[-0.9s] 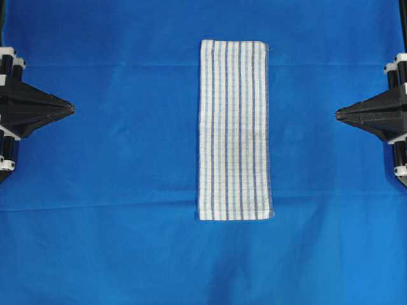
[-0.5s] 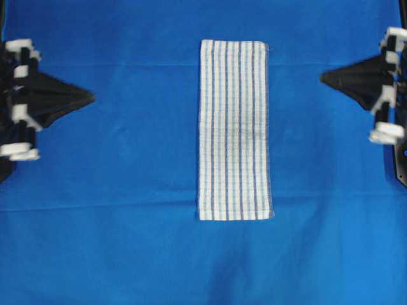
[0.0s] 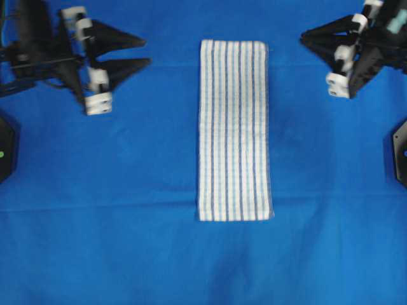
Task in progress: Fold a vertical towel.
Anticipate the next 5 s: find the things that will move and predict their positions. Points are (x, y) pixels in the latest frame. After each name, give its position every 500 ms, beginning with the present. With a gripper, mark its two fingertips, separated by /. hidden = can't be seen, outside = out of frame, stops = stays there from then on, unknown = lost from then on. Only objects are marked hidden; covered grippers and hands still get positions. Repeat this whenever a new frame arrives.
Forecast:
white and blue striped towel: (235, 131) (235, 131) (235, 131) (235, 128) (235, 121) (234, 114) (236, 105) (237, 125) (236, 142) (236, 149) (236, 150)
robot's left gripper: (145, 38)/(152, 64) (187, 20)/(204, 55) (200, 28)/(217, 57) (209, 46)/(211, 50) (210, 45)/(212, 50) (210, 29)/(212, 33) (212, 20)/(214, 25) (208, 61)/(209, 67) (208, 125)/(208, 131) (206, 158)/(206, 164) (207, 164)/(207, 170)
robot's right gripper: (293, 49)/(305, 27) (264, 50)/(283, 22) (256, 56)/(274, 31) (259, 52)/(267, 41) (259, 48)/(267, 37) (261, 36)/(269, 25) (265, 18)/(274, 6) (268, 66)/(274, 52) (272, 127)/(275, 112) (271, 158)/(274, 143) (271, 167)/(273, 153)

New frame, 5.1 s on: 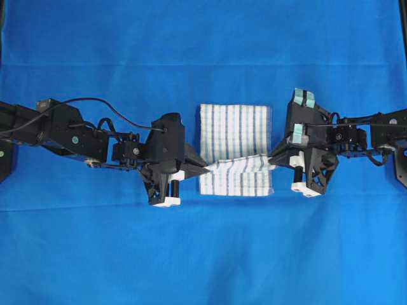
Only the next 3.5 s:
robot's left gripper: (209, 166)/(209, 172) (208, 152)/(207, 191) (192, 143)/(190, 182) (134, 118)/(128, 164) (53, 94)/(48, 140) (48, 99)/(45, 140) stops
robot's right gripper: (271, 167)/(273, 153) (269, 183)/(273, 148) (281, 181)/(281, 140) (331, 151)/(327, 101) (382, 134)/(380, 84) (362, 139)/(363, 95) stops

